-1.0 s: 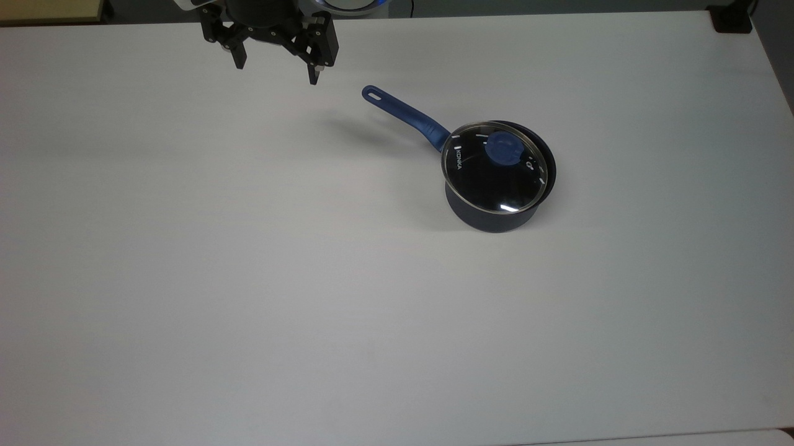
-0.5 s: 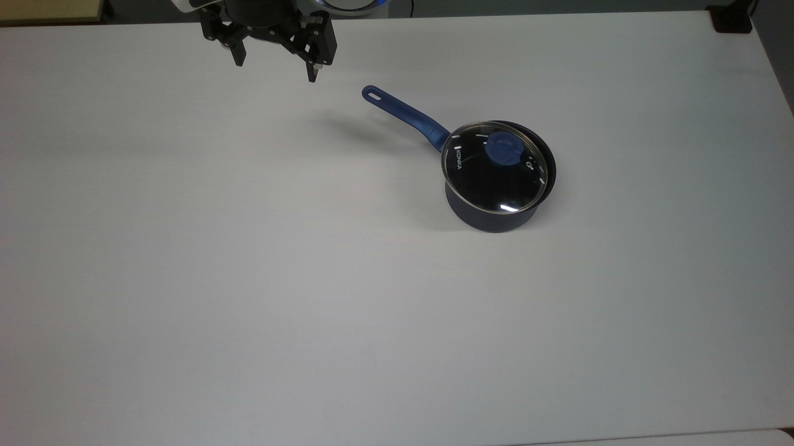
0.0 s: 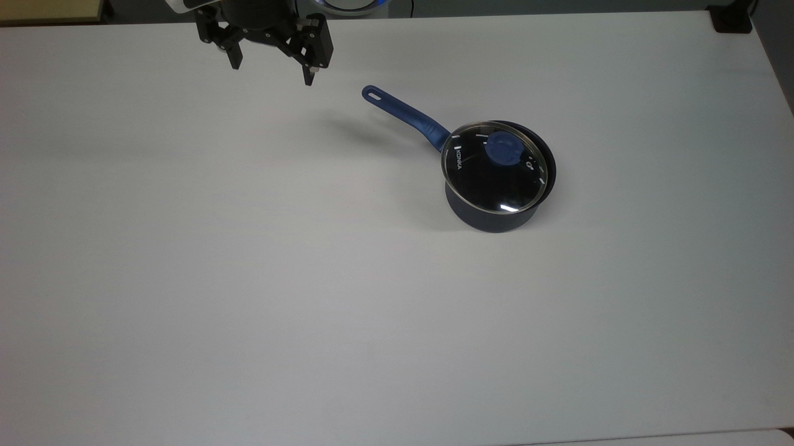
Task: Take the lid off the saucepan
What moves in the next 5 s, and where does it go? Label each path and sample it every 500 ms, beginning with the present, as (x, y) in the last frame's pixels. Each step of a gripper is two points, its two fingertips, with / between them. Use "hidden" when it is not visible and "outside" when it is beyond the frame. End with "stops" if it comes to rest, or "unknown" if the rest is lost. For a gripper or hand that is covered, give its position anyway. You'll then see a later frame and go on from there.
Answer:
glass lid with blue knob: (495, 166) (495, 166) (495, 166) (495, 166) (495, 166) (500, 167) (500, 167) (478, 169) (350, 180) (247, 195) (218, 210)
gripper: (243, 64)/(308, 79) (324, 72)/(392, 79) (437, 110)/(501, 116) (481, 135)/(540, 143) (490, 144)/(541, 152) (490, 150)/(531, 157) (491, 151)/(529, 157) (465, 148)/(506, 156) (332, 157)/(372, 170) (221, 176)/(256, 192) (191, 194)/(225, 209)

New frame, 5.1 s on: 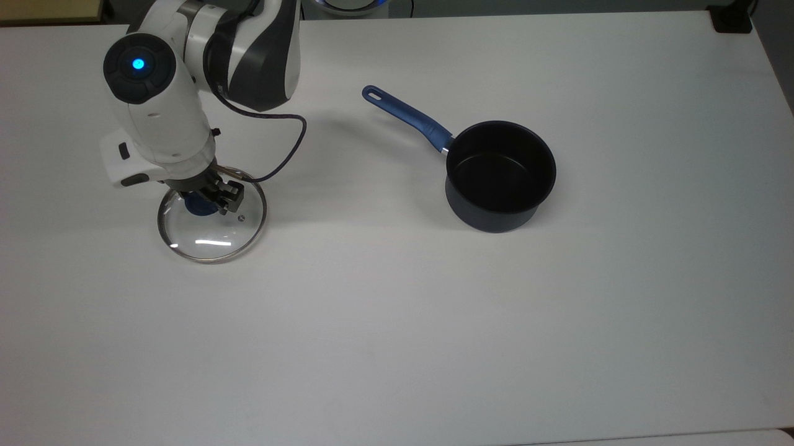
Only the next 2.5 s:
glass lid with blue knob: (212, 213) (225, 213) (234, 216) stops
gripper: (192, 194)/(226, 209) (205, 196)/(240, 209) (210, 195)/(261, 212) (222, 169)/(277, 189) (256, 71)/(320, 88) (254, 58)/(320, 72)

